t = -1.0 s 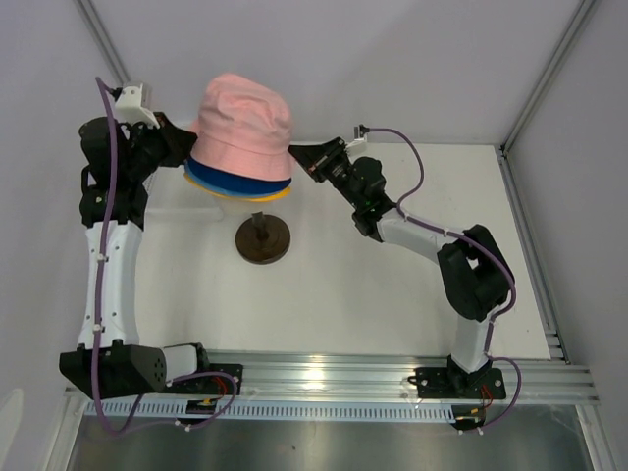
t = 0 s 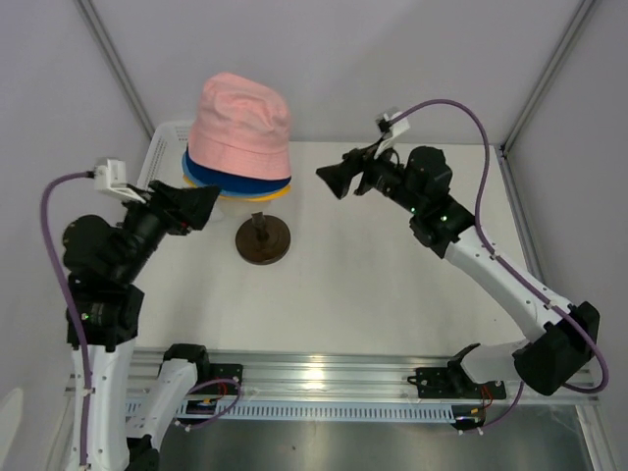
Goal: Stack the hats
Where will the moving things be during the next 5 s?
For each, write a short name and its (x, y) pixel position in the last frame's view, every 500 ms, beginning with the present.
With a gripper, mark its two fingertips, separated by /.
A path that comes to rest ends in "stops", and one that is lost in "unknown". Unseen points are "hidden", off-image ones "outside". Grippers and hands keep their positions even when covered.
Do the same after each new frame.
robot's left gripper: (196, 187)/(218, 184) (230, 186)/(238, 176) (244, 172)/(252, 160) (232, 163)/(236, 154) (232, 163)/(232, 163) (222, 186)/(222, 186) (221, 181)/(221, 181) (231, 169)/(231, 169) (183, 178)/(205, 161) (172, 220)/(212, 216) (187, 268)/(223, 266)
robot's right gripper: (319, 169)/(344, 155) (314, 184)/(339, 162) (312, 178)/(339, 156) (314, 173)/(342, 151) (312, 171)/(342, 149) (298, 170)/(326, 154) (297, 169)/(325, 155) (317, 158)/(350, 151) (356, 153)/(388, 158) (381, 205)/(414, 207) (396, 229)/(430, 231)

